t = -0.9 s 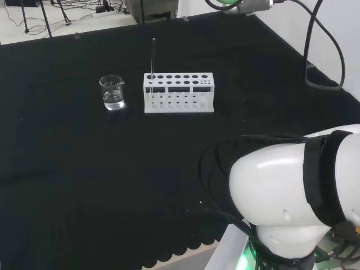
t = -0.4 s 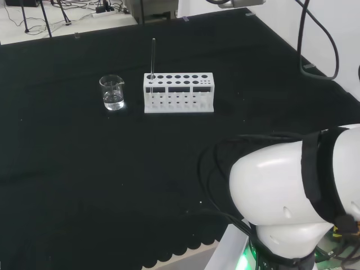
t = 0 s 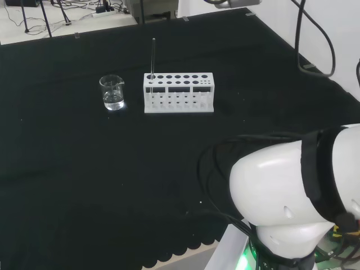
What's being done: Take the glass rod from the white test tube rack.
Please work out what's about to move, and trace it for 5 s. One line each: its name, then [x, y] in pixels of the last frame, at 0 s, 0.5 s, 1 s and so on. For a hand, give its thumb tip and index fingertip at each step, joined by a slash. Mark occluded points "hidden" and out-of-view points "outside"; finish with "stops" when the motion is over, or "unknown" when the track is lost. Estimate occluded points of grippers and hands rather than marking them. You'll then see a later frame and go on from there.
five-fingered robot hand: outside outside [183, 7]/[151, 6] [178, 18]/[145, 17] [181, 25]/[147, 22] [181, 36]/[147, 33] [181, 48]/[147, 46] [179, 56]/[147, 54] [178, 56]/[149, 54] [176, 57]/[150, 55] [173, 55]/[148, 50]

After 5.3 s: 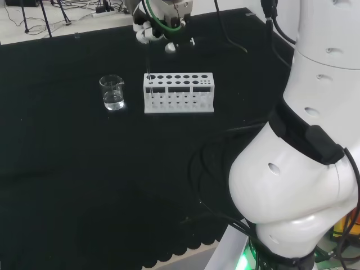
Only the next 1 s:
clear glass rod: [148, 64] [147, 47] [143, 28]
five-fingered robot hand: [169, 49]/[144, 42] [169, 34]/[145, 25] [168, 12]/[141, 1]

